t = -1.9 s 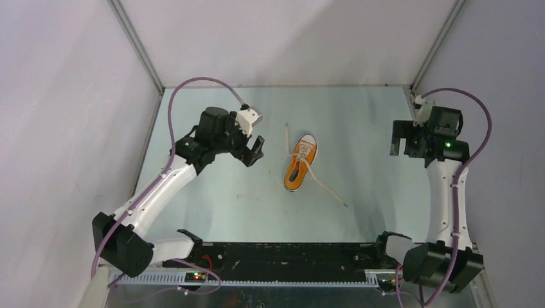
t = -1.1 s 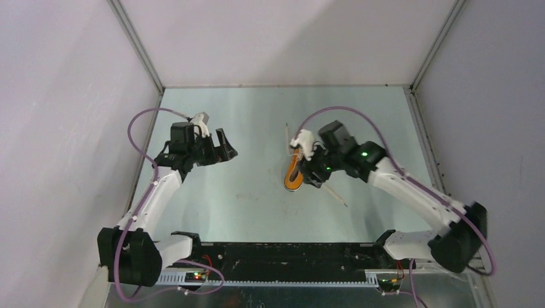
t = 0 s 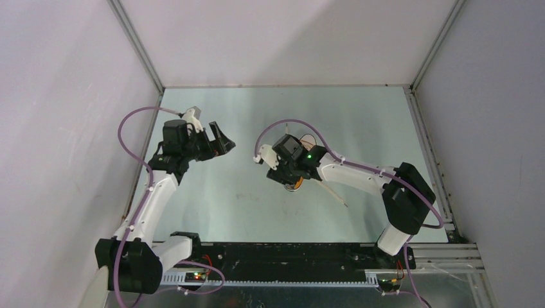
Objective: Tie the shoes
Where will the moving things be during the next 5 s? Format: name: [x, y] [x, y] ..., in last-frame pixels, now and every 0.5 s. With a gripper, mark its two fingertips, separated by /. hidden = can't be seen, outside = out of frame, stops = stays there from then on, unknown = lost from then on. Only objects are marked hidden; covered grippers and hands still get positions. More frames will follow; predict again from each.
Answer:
orange sneaker: [301, 163] [300, 165] [301, 174] stops
robot's left gripper: [215, 149]/[233, 144] [216, 145]/[234, 140] [216, 142]/[234, 136] [210, 143]/[229, 137] [207, 148]/[226, 144] [211, 146]/[229, 142] [257, 130]/[274, 135] [303, 137]/[313, 149] [308, 148]/[316, 161] [314, 158]/[316, 167] [314, 161]/[314, 161]
robot's right gripper: [285, 182]/[289, 171] [291, 187]/[291, 187] [298, 199]/[299, 189] [277, 148]/[285, 142] [281, 150]/[288, 147] [281, 151]/[281, 151] [294, 127]/[294, 127] [304, 140]/[304, 140] [311, 135]/[311, 135] stops

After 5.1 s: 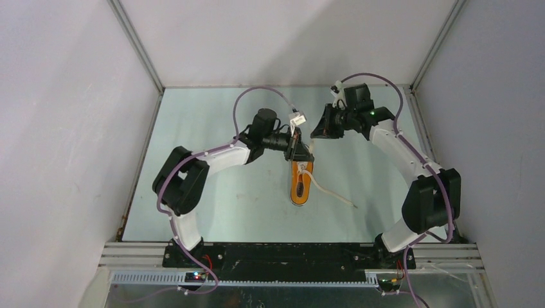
white shoelace: [311, 171] [310, 174] [310, 174] [310, 174] [310, 174] [309, 172] [307, 166] [303, 161] stops
robot's left gripper: [314, 159]/[314, 159] [305, 159]/[305, 159] [304, 162]/[304, 162] [304, 164]/[304, 164] [304, 164]/[304, 164] [303, 165]/[303, 165] [304, 164]/[304, 164] [309, 160]/[310, 163] [307, 162]/[310, 169] [309, 157]/[312, 164] [310, 160]/[311, 161]
robot's right gripper: [312, 136]/[312, 136] [338, 167]/[348, 159] [349, 203]/[352, 192] [348, 198]/[350, 190] [342, 209]/[345, 195] [344, 191]/[344, 191] [320, 160]/[320, 160] [305, 152]/[305, 152] [304, 147]/[304, 147] [301, 143]/[301, 143] [302, 141]/[302, 141]

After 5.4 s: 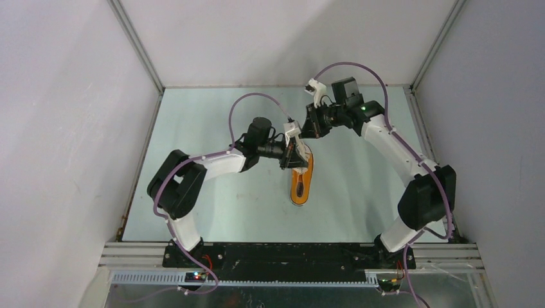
robot's left gripper: [309, 165]/[309, 165] [306, 173]/[306, 173] [293, 183]/[293, 183] [295, 181]/[295, 181] [298, 179]/[298, 179] [298, 179]/[298, 180] [301, 175]/[302, 180] [304, 168]/[306, 174] [301, 166]/[301, 166] [302, 167]/[302, 167] [299, 171]/[299, 171]
robot's right gripper: [299, 136]/[299, 136] [295, 132]/[295, 132] [281, 148]/[282, 146] [310, 144]/[314, 141] [304, 166]/[305, 165] [295, 159]/[297, 158] [293, 160]/[295, 159] [294, 159]/[296, 158] [295, 158]/[298, 156] [303, 166]/[306, 162] [302, 165]/[304, 160]

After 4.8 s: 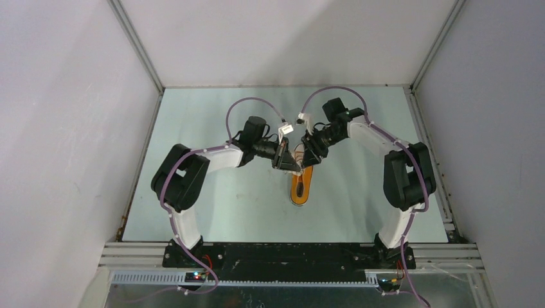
robot's left gripper: [300, 169]/[300, 169] [298, 168]/[298, 168] [297, 167]/[297, 167] [296, 166]/[296, 166] [297, 167]/[297, 167] [298, 166]/[298, 166] [294, 169]/[294, 169] [294, 166]/[294, 166] [304, 158]/[304, 158] stops
robot's right gripper: [302, 166]/[304, 162] [299, 165]/[301, 159] [298, 166]/[300, 160] [294, 164]/[295, 161] [296, 159]/[296, 159] [300, 165]/[301, 160] [294, 167]/[294, 162] [295, 157]/[295, 157] [305, 157]/[305, 157] [309, 158]/[309, 158] [314, 153]/[317, 151]

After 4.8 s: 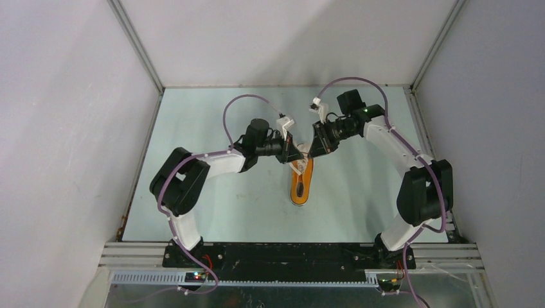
robot's right gripper: [309, 157]/[309, 156] [312, 151]/[316, 146] [308, 154]/[310, 151] [305, 154]/[307, 151] [310, 151]/[310, 151] [298, 160]/[298, 160] [290, 166]/[290, 166] [290, 164]/[290, 164] [292, 170]/[292, 170] stops

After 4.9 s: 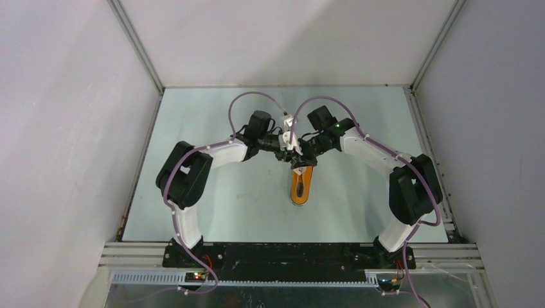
robot's right gripper: [291, 168]/[291, 168] [293, 168]/[293, 168] [295, 170]/[295, 170] [293, 175]/[293, 175] [293, 172]/[293, 172] [299, 170]/[299, 170] [310, 179]/[303, 170] [319, 174]/[316, 167] [306, 172]/[304, 166] [303, 171]/[303, 170] [309, 171]/[309, 171]

